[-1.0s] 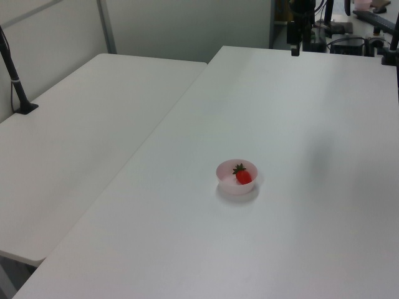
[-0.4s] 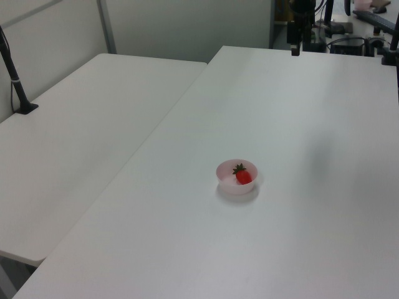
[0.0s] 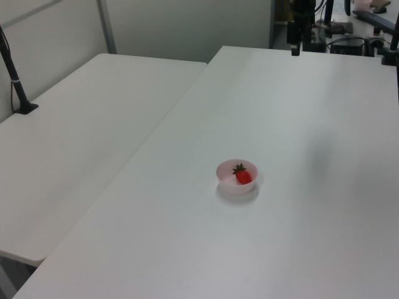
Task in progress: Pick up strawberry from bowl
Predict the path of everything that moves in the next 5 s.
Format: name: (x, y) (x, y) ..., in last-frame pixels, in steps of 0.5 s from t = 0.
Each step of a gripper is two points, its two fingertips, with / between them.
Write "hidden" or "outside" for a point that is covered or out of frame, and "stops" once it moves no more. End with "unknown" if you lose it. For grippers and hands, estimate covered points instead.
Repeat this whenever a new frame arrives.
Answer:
gripper: (307, 43)/(296, 56) (307, 43)/(296, 56) (304, 46)/(293, 59) (282, 72)/(275, 87) (255, 110)/(242, 125) (242, 152)/(227, 165) (241, 161)/(227, 172) (242, 166)/(229, 177) (246, 177)/(233, 189) (244, 182)/(235, 190) (242, 175)/(233, 183)

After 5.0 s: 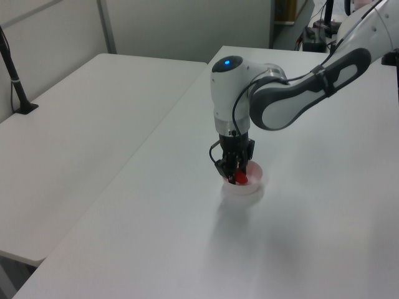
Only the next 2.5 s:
red strawberry: (239, 175) (244, 143) (248, 131) stops
gripper: (242, 176)/(233, 184) (246, 144)/(239, 153) (249, 124)/(244, 131) (253, 131)/(249, 139) (257, 99)/(248, 116) (277, 65)/(267, 80)

